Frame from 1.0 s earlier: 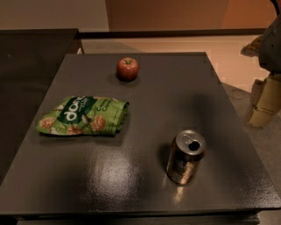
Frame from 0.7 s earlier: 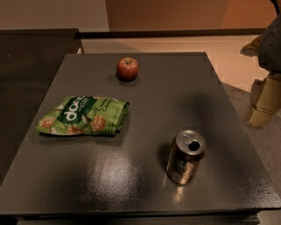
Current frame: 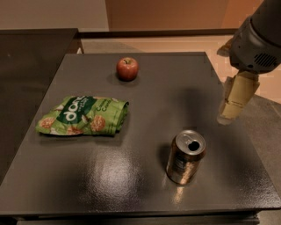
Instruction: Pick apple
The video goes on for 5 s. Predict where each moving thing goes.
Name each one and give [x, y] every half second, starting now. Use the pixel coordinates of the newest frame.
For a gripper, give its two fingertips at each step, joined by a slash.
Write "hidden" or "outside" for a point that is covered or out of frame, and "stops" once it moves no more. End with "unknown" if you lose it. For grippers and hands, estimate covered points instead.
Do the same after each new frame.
red apple: [127, 69] [127, 69] [127, 69] [127, 69] [127, 69] [127, 69] [127, 69] [127, 69] [127, 69] [129, 66] [126, 63]
robot gripper: [223, 122]/[217, 53] [204, 115]/[202, 51] [186, 107]/[187, 50] [167, 101]/[172, 50] [148, 97]/[157, 51] [139, 90]/[150, 48] [131, 85]/[144, 47] [127, 82]/[140, 49] [125, 83]/[137, 54] [127, 78]/[135, 61] [125, 77]/[132, 59]

